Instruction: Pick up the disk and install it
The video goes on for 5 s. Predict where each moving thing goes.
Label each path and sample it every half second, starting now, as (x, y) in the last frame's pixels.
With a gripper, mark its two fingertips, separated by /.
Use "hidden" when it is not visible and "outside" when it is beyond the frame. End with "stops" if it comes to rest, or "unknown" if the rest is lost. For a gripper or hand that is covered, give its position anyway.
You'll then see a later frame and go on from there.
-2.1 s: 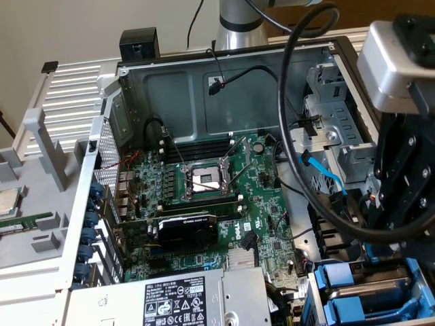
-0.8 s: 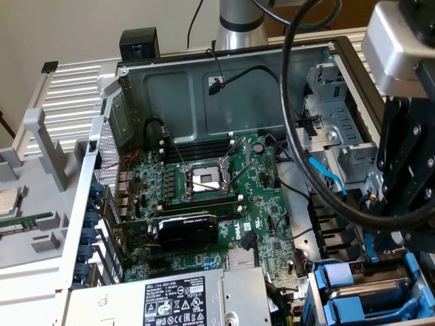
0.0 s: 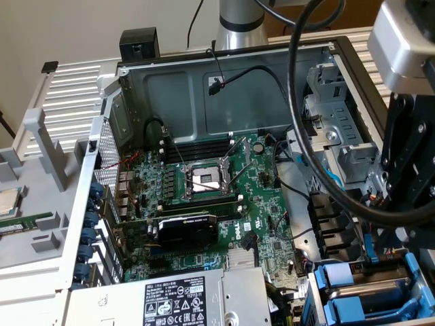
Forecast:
black two-finger gripper: (377, 244)/(388, 251) (380, 242)/(391, 248) (383, 239)/(393, 244) (386, 236)/(396, 241) (389, 233)/(398, 238) (388, 232)/(398, 237) (387, 231)/(397, 236) (386, 230)/(396, 236) stops

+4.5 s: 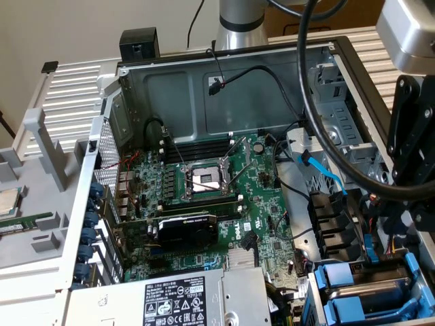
black two-finger gripper: (385, 230)/(395, 235) (385, 228)/(394, 234) (384, 227)/(394, 233) (384, 228)/(393, 233) (384, 230)/(393, 235) (384, 231)/(392, 237) (384, 233)/(392, 239) (385, 236)/(392, 241) (386, 238)/(393, 244) (387, 241)/(394, 246) (388, 244)/(395, 249)

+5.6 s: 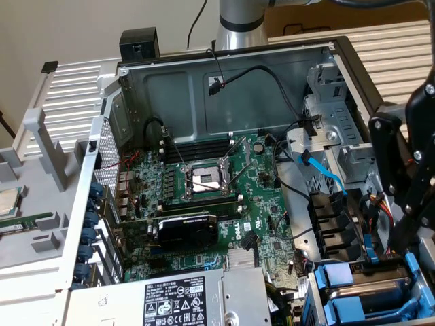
black two-finger gripper: (390, 248)/(397, 253) (392, 250)/(398, 255) (394, 252)/(400, 257) (396, 255)/(402, 259) (394, 250)/(400, 253) (393, 246)/(399, 250) (392, 244)/(398, 248) (393, 244)/(399, 248) (394, 245)/(400, 248) stops

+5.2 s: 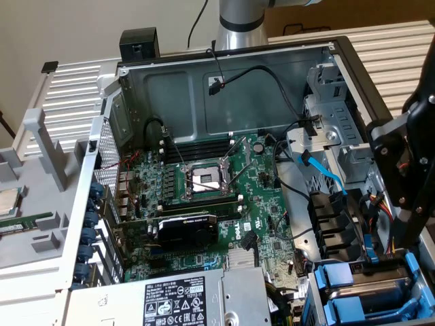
black two-finger gripper: (397, 247)/(403, 249) (397, 247)/(403, 250) (397, 247)/(403, 250) (397, 247)/(404, 250) (398, 248)/(404, 251) (394, 247)/(400, 250) (389, 247)/(395, 249) (387, 247)/(393, 250) stops

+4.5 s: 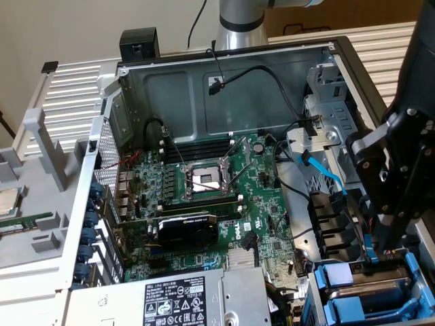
black two-finger gripper: (382, 249)/(388, 251) (383, 247)/(389, 250) (385, 247)/(391, 249) (386, 247)/(392, 249) (386, 247)/(392, 249) (385, 243)/(391, 246) (384, 242)/(390, 244) (385, 244)/(391, 246) (384, 242)/(391, 245) stops

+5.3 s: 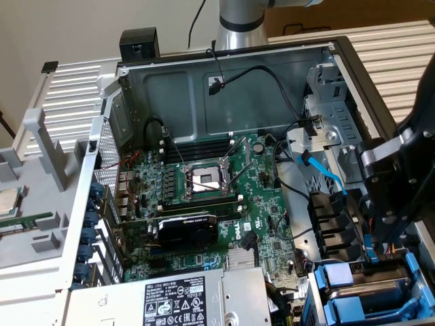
black two-finger gripper: (382, 242)/(388, 244) (382, 244)/(388, 247) (381, 245)/(387, 248) (381, 246)/(387, 249) (380, 246)/(386, 249) (379, 247)/(385, 250) (379, 248)/(385, 251) stops

